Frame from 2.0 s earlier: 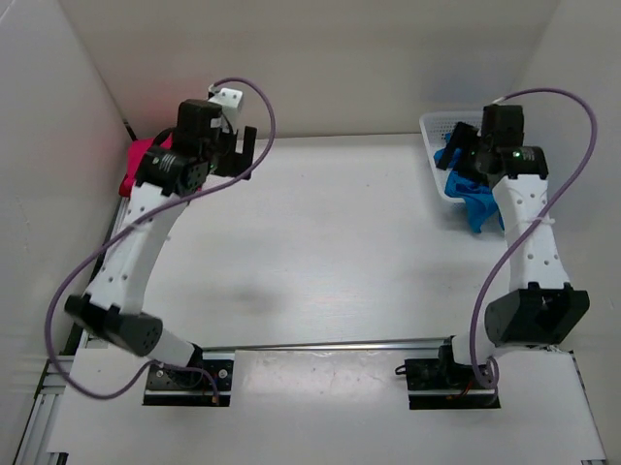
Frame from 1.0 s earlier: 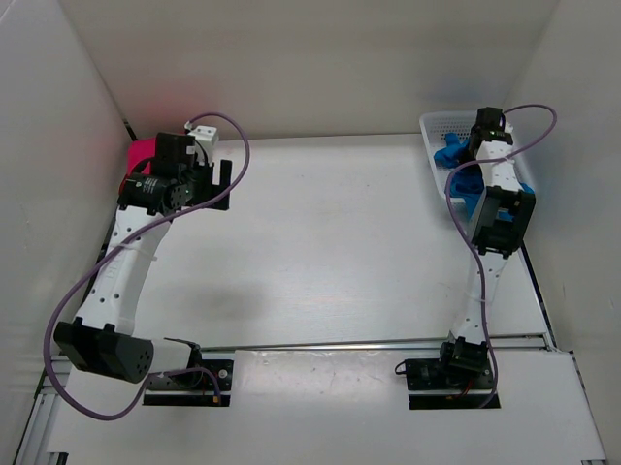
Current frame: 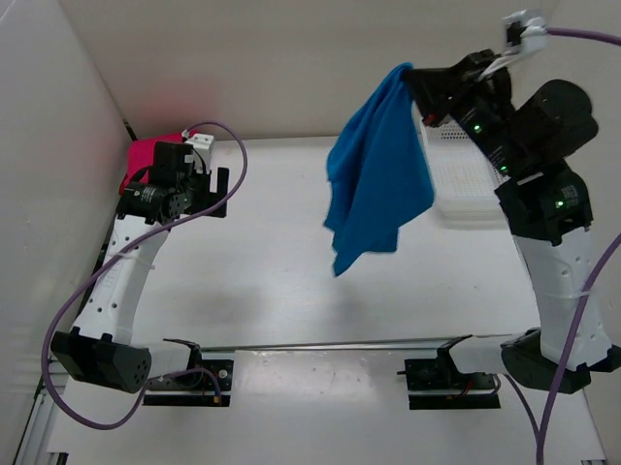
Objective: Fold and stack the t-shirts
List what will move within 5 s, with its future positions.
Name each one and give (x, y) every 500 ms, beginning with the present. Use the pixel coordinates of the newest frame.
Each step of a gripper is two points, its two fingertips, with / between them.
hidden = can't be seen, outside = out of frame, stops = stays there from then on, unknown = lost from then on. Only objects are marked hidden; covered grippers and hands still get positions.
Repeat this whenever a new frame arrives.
blue t-shirt: (377, 172) (312, 277) (310, 279) (310, 279) (313, 272) (324, 266) (330, 271) (331, 258) (309, 215) (289, 257) (285, 268)
robot's left gripper: (188, 201)/(223, 205) (178, 197)/(214, 200) (156, 218)/(191, 218) (153, 220)/(189, 219) (132, 210)/(169, 206) (180, 207)/(216, 211) (270, 275)/(290, 299) (296, 293)/(296, 293) (277, 203)/(282, 206) (305, 264)/(324, 292) (213, 251)/(242, 260)
robot's right gripper: (406, 68)/(406, 68) (373, 182)/(399, 191) (251, 253)/(274, 242) (257, 274)/(257, 274) (286, 176)/(286, 176) (397, 226)/(397, 226) (422, 221)/(422, 221) (400, 182)/(400, 182) (379, 136)/(379, 136) (373, 145)/(389, 159) (317, 257)/(339, 261)

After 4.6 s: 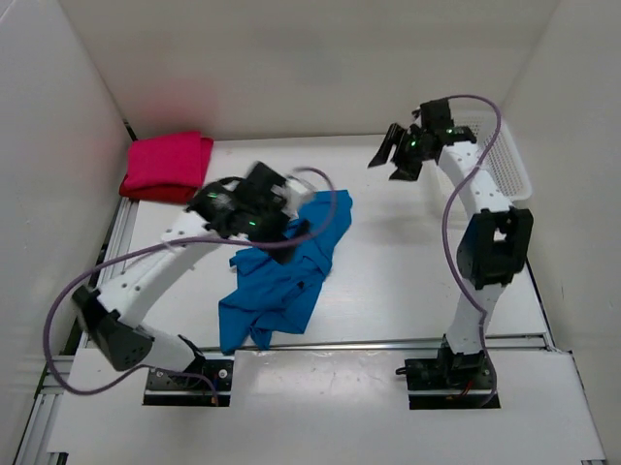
blue t-shirt: (285, 267) (285, 268) (286, 264) (297, 234) (303, 225) (303, 225) (303, 225) (308, 226) (314, 238) (317, 247) (318, 247)
robot's left gripper: (266, 237)/(292, 258) (217, 255)/(245, 263) (234, 252)/(234, 252) (193, 172)/(194, 172) (197, 184)/(224, 188) (235, 261)/(261, 270) (241, 249)/(267, 259) (248, 256)/(248, 256) (209, 240)/(233, 248) (235, 277)/(250, 289) (242, 282)/(245, 285)
robot's right gripper: (369, 167)/(388, 178) (315, 260)/(337, 264) (328, 257)/(328, 257) (398, 201)/(403, 203) (384, 215)/(405, 223) (308, 261)/(326, 273) (292, 275)/(300, 284) (339, 266)/(339, 266) (394, 299)/(394, 299) stops

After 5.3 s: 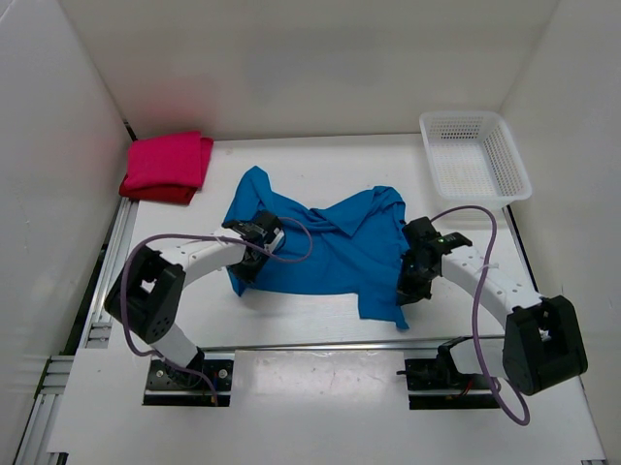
blue t-shirt: (318, 248) (316, 250) (306, 253) (300, 257) (299, 214) (305, 158) (307, 195) (301, 261) (301, 250) (302, 247) (301, 241)
robot's left gripper: (239, 278)/(242, 280) (218, 268)/(218, 268) (187, 273)/(187, 273) (184, 287)/(184, 287) (190, 257)/(190, 257) (175, 104)/(175, 104) (202, 239)/(202, 239) (190, 286)/(190, 286) (187, 277)/(187, 277) (187, 272)/(187, 272) (181, 260)/(181, 260)
robot's right gripper: (399, 303)/(399, 303) (400, 301)/(417, 306) (397, 313)/(400, 314) (377, 327)/(399, 330) (383, 293)/(383, 293) (448, 108)/(448, 108) (407, 271)/(407, 271) (399, 307)/(399, 307) (388, 262)/(388, 262) (387, 251)/(387, 251) (396, 250)/(396, 250)

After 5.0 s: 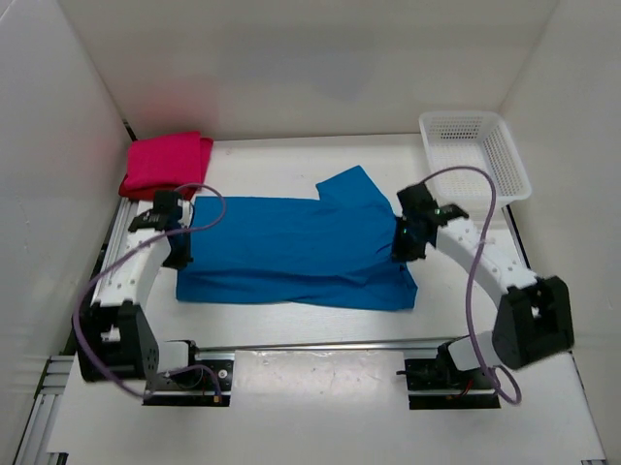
blue t-shirt: (301, 247) (306, 164) (314, 197) (313, 237) (318, 213) (324, 184) (315, 191) (310, 230) (308, 244) (308, 238) (307, 236)
robot's left gripper: (180, 265)/(180, 265) (180, 122)/(180, 122) (198, 221)/(198, 221) (186, 288)/(186, 288) (196, 204)/(196, 204) (169, 91)/(169, 91) (189, 217)/(189, 217) (182, 292)/(182, 292) (185, 285)/(185, 285) (191, 272)/(191, 272) (189, 272)/(189, 272)
robot's right gripper: (395, 258)/(395, 258) (439, 133)/(439, 133) (405, 249)/(405, 249) (397, 301)/(397, 301) (397, 204)/(397, 204) (450, 110)/(450, 110) (415, 236)/(415, 236) (409, 298)/(409, 298) (405, 266)/(405, 266) (397, 235)/(397, 235) (392, 227)/(392, 227)

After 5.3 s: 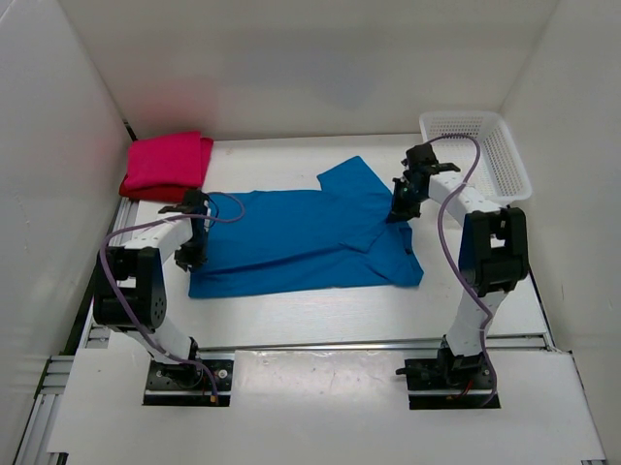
blue t-shirt: (307, 235) (307, 235) (307, 235) (306, 235) (303, 257) stops
robot's left gripper: (187, 269)/(191, 270) (157, 256)/(184, 255) (175, 288)/(203, 287) (200, 288)/(200, 288) (167, 301)/(187, 302) (245, 207)/(268, 219) (348, 265)/(356, 276) (357, 272)/(367, 285) (364, 278)/(365, 279) (351, 259)/(353, 262) (340, 246)/(343, 248)
robot's right gripper: (389, 221)/(389, 221) (385, 207)/(400, 211) (397, 272)/(423, 280) (408, 277)/(408, 277) (410, 307)/(414, 310) (405, 314)/(411, 319) (405, 313)/(411, 319) (405, 313)/(411, 319) (405, 314)/(411, 319) (409, 316)/(410, 317) (410, 317)/(410, 317)

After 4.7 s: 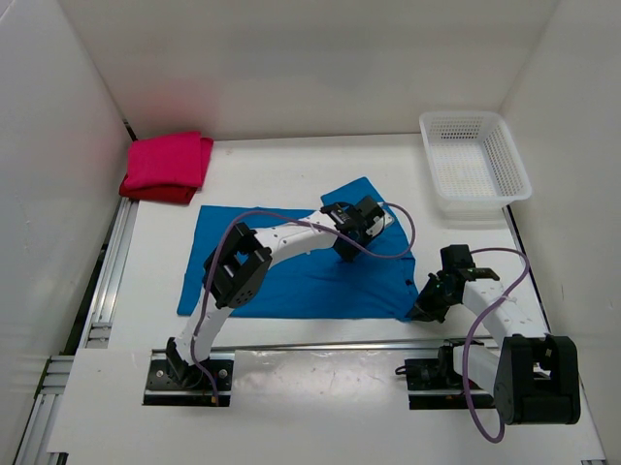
blue t-shirt: (302, 259) (305, 260) (310, 262) (310, 262) (310, 262) (304, 273) (302, 285) stops
robot's left gripper: (346, 255)/(349, 258) (325, 232)/(339, 245) (222, 218)/(249, 227) (169, 310)/(200, 312) (197, 309)/(198, 309) (185, 318)/(185, 318) (168, 334)/(185, 335) (139, 263)/(167, 258) (165, 241)/(189, 236) (179, 237)/(202, 232) (197, 234)/(200, 233)
robot's right gripper: (409, 316)/(409, 316) (412, 315)/(415, 317) (423, 315)/(424, 315) (423, 315)/(424, 315) (423, 315)/(423, 315) (427, 320)/(427, 320) (426, 318)/(436, 329) (423, 260)/(442, 273) (357, 191)/(376, 198) (355, 199)/(357, 199) (360, 205)/(360, 205)

